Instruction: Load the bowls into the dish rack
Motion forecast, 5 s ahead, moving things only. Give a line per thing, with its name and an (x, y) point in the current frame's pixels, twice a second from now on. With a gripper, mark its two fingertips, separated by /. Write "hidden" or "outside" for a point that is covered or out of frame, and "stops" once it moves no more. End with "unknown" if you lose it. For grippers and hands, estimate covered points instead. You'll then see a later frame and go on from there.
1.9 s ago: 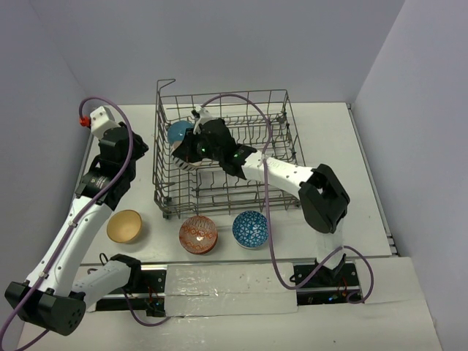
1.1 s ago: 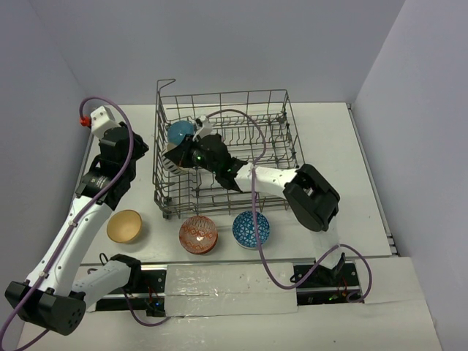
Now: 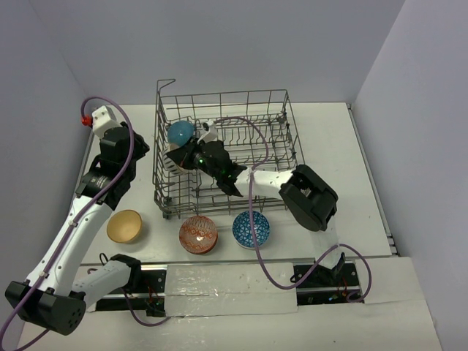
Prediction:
robot's left gripper: (133, 141)/(140, 137) (133, 141)/(140, 137) (133, 141)/(141, 136) (135, 141)/(142, 136) (136, 141)/(144, 136) (137, 141)/(144, 137) (140, 142)/(148, 138) (141, 142)/(148, 138) (141, 142)/(148, 138) (145, 144)/(153, 140) (154, 147)/(158, 145)
robot's right gripper: (168, 153)/(169, 153) (165, 155)/(166, 156) (166, 158)/(167, 159) (169, 159)/(170, 159) (173, 159)/(175, 159) (179, 157)/(181, 158) (184, 156)/(186, 156) (192, 153)/(196, 154) (185, 150)/(190, 151) (174, 152)/(179, 152) (170, 154)/(176, 154)

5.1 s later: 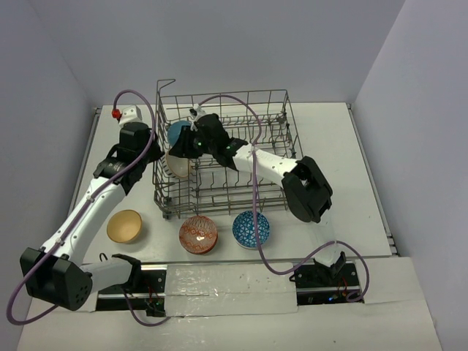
robot's right gripper: (169, 153)/(174, 153) (165, 158)/(171, 158) (161, 157)/(166, 157) (163, 161)/(165, 160) (165, 161)/(167, 161) (169, 159)/(172, 159) (176, 155)/(180, 155) (186, 153)/(191, 153) (192, 160)/(197, 159) (194, 156)/(200, 155) (199, 144)/(206, 142)

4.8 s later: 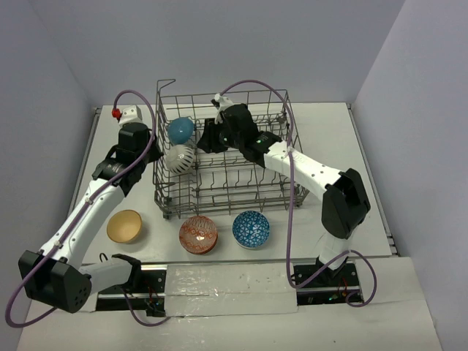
robot's left gripper: (154, 146)/(156, 146) (140, 139)/(144, 137) (115, 148)/(120, 144) (115, 177)/(120, 173) (130, 193)/(135, 187) (127, 209)/(134, 201) (126, 216)/(134, 207) (128, 215)/(137, 207) (133, 215)/(142, 207) stops
robot's right gripper: (197, 145)/(204, 143) (205, 158)/(212, 155) (209, 159)/(215, 154) (215, 162)/(222, 156) (216, 161)/(225, 154) (218, 159)/(227, 152) (219, 159)/(229, 152) (219, 158)/(229, 151) (221, 157)/(231, 150) (223, 155)/(233, 148) (224, 154)/(235, 147)

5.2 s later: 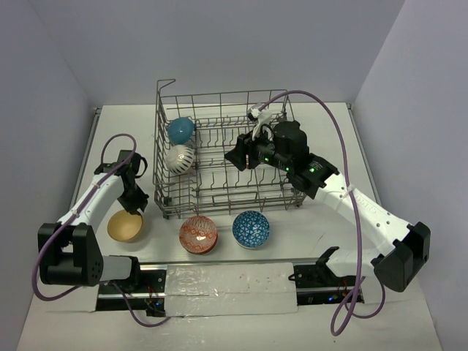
yellow bowl: (125, 226) (125, 225) (124, 226) (124, 226) (124, 226) (124, 228) (125, 228) (128, 224) (130, 217) (132, 209) (134, 202)
robot's left gripper: (138, 214)/(141, 211) (139, 214)/(142, 212) (138, 214)/(141, 212) (138, 218)/(141, 216) (137, 220)/(141, 217) (139, 219)/(140, 218) (140, 217)/(141, 217) (141, 212)/(141, 212) (142, 204)/(143, 204) (145, 197)/(145, 196) (144, 187)/(145, 187)

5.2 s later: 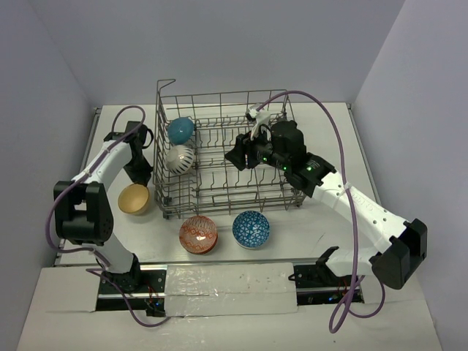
robot's left gripper: (144, 185)/(145, 185) (144, 183)/(144, 182) (143, 177)/(144, 176) (126, 146)/(126, 146) (112, 151)/(113, 149) (93, 153)/(94, 152) (64, 153)/(66, 149) (51, 158)/(52, 154) stops
robot's right gripper: (225, 155)/(236, 148) (225, 155)/(236, 148) (225, 156)/(236, 148) (223, 161)/(232, 154) (216, 162)/(224, 154) (172, 186)/(178, 173) (154, 195)/(158, 180) (143, 209)/(146, 194) (140, 222)/(142, 205) stops

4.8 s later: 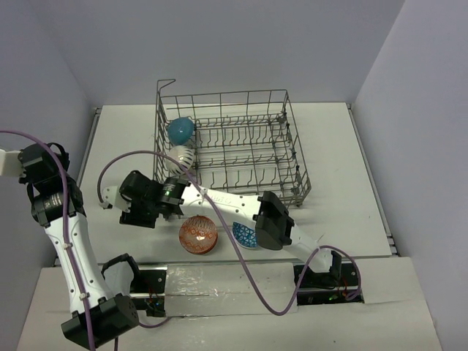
robot's right gripper: (141, 224)/(143, 206) (139, 225)/(142, 205) (140, 225)/(142, 204) (141, 224)/(144, 203) (141, 224)/(143, 204) (141, 223)/(143, 207) (141, 222)/(142, 209) (140, 219)/(141, 210) (140, 217)/(141, 212) stops

